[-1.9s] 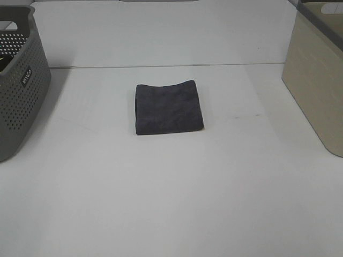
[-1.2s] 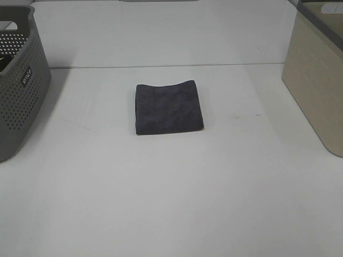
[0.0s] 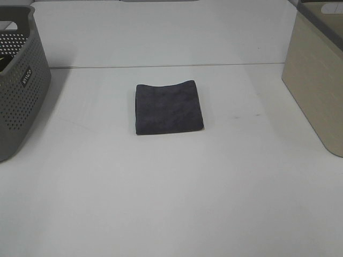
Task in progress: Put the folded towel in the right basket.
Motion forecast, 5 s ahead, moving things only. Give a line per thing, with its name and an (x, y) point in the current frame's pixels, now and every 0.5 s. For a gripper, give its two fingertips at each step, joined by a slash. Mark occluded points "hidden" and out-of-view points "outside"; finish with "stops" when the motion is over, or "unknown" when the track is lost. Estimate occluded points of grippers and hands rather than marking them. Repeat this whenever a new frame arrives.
black robot gripper: outside outside outside outside outside outside (236, 37)/(271, 38) (211, 57)/(242, 59) (195, 84)/(220, 91) (189, 98)/(213, 106) (185, 99)/(208, 107)

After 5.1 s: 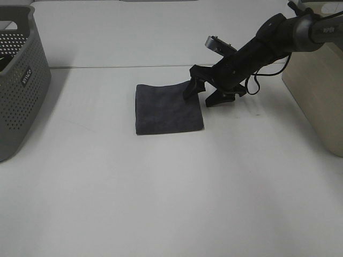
dark folded towel: (168, 108) (168, 108) (167, 109) (206, 74) (250, 34) (299, 1) hidden hidden hidden hidden hidden
black robot gripper: (185, 99)/(207, 106) (184, 102)/(200, 106) (186, 104)/(195, 103) outside outside outside outside outside outside outside outside

